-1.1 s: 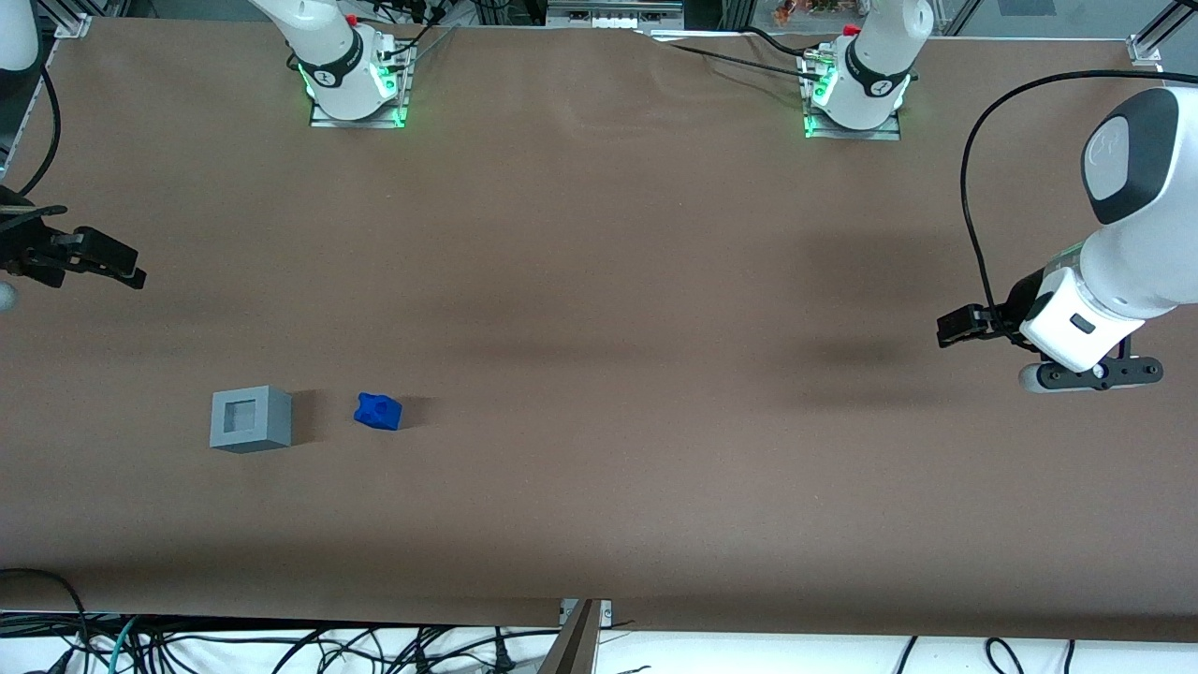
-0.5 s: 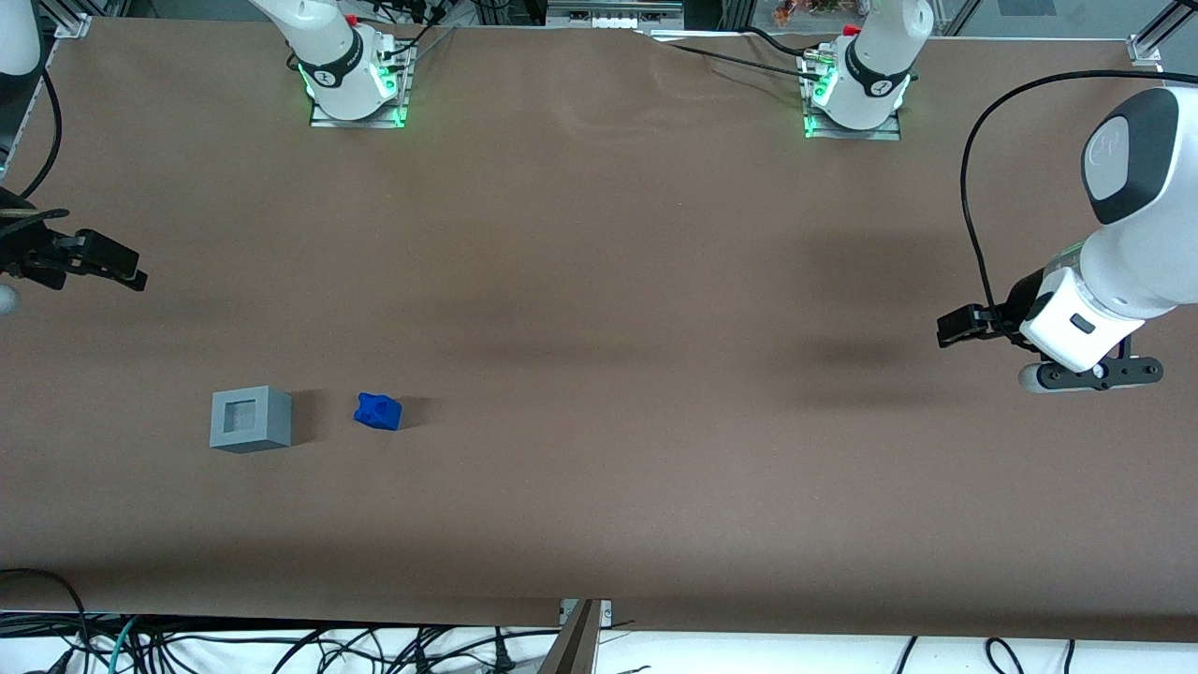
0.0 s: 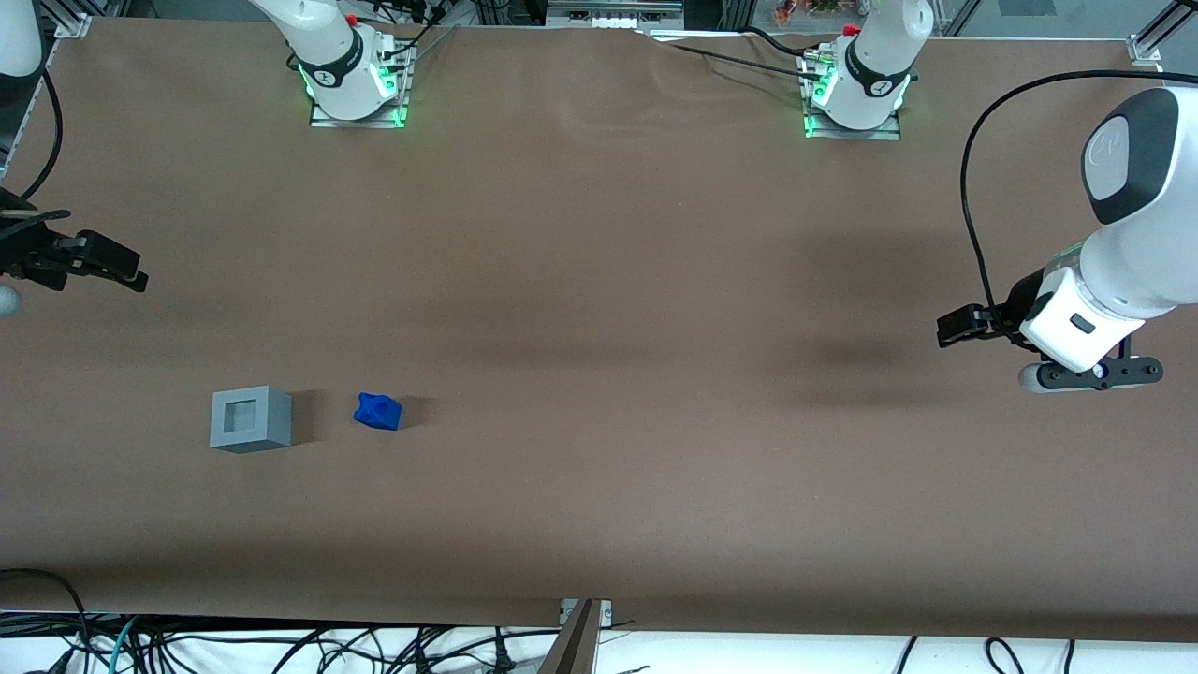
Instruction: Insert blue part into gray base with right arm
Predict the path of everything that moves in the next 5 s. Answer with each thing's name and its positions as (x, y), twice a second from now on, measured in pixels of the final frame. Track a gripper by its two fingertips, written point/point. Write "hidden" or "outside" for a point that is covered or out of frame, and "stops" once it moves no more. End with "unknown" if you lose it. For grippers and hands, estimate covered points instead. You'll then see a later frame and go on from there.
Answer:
blue part: (378, 412) (378, 412) (378, 412) (378, 412) (378, 412) (378, 412) (378, 412) (378, 412) (377, 413) (376, 416) (336, 423)
gripper: (68, 285)/(142, 286) (68, 285)/(142, 286) (70, 285)/(143, 286) (115, 300)/(186, 298) (212, 343)/(275, 351) (285, 398)/(342, 407) (338, 402)/(390, 412) (347, 401)/(397, 410) (349, 402)/(397, 412) (361, 408)/(387, 413) (326, 418)/(355, 419)

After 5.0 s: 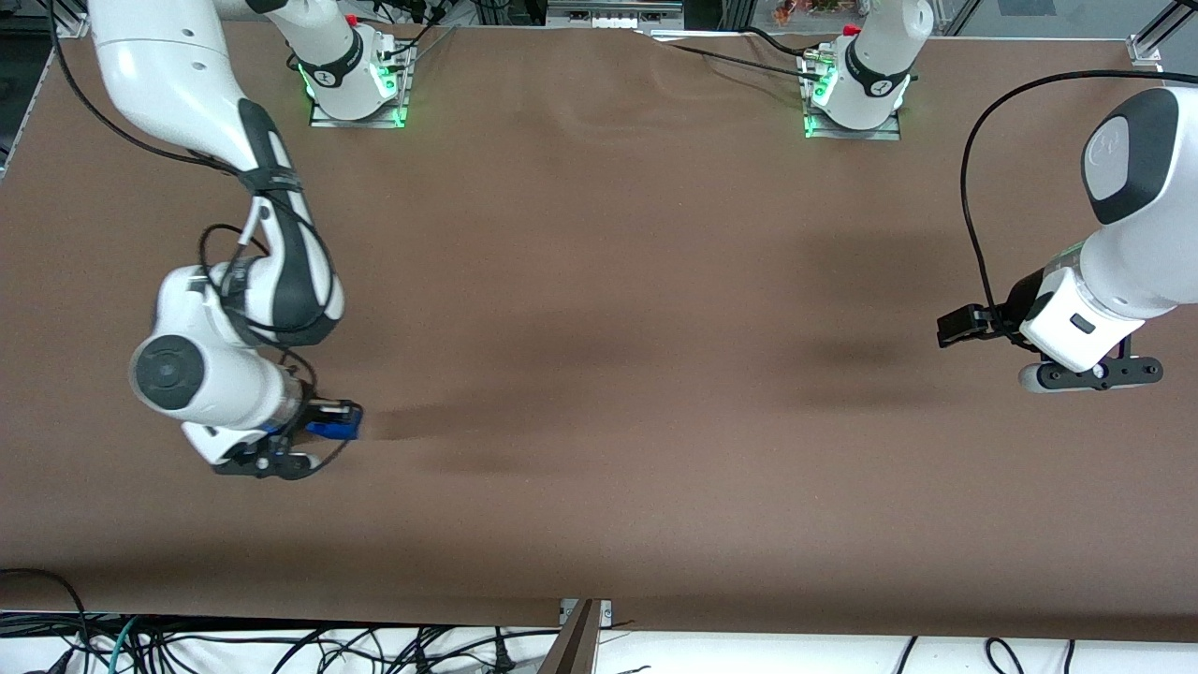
blue part: (333, 423) (247, 420) (237, 416) stops
gripper: (318, 418)/(347, 419) (223, 419)/(253, 414) (198, 413)/(228, 407) (203, 411)/(233, 406) (205, 414)/(235, 408) (207, 414)/(240, 409) (164, 433)/(224, 425) (138, 397)/(204, 384) (78, 355)/(159, 339) (50, 291)/(127, 280) (57, 288)/(133, 278)

